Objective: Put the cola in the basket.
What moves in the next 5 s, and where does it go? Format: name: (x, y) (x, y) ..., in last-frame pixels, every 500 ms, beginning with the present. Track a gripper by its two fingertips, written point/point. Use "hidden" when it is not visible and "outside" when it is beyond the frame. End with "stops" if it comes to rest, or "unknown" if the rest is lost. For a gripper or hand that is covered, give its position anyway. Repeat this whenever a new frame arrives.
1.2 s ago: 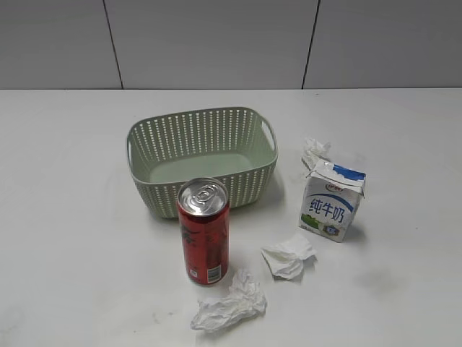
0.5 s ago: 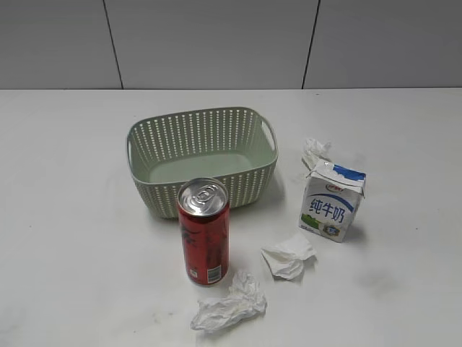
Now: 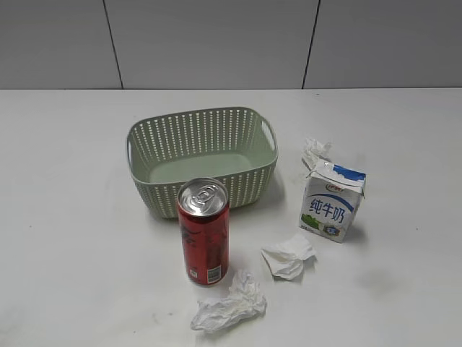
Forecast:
red cola can: (205, 231) (205, 231) (205, 231) (205, 231) (205, 231) (202, 230) (202, 231) (203, 221) (229, 122) (211, 99) (226, 131)
robot's left gripper: outside outside outside (120, 124)/(147, 160) (191, 170)/(214, 208) (194, 192)/(215, 228) (195, 209)/(213, 242) (191, 208)/(208, 240) (216, 67)/(240, 96) (198, 69)/(219, 94) (218, 113)/(238, 135)

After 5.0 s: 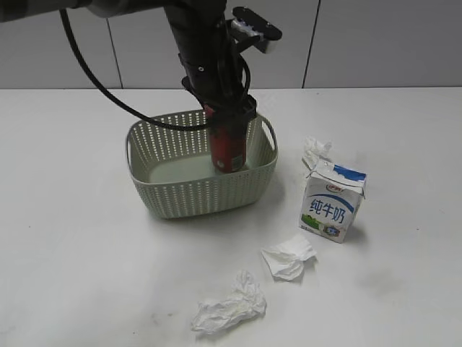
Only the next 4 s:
red cola can: (227, 134) (227, 142) (218, 140) (206, 150) (195, 160) stops
robot's left gripper: (218, 114)/(237, 136) (214, 116)/(239, 134) (198, 75)/(227, 97) outside/(146, 6) outside outside outside stops

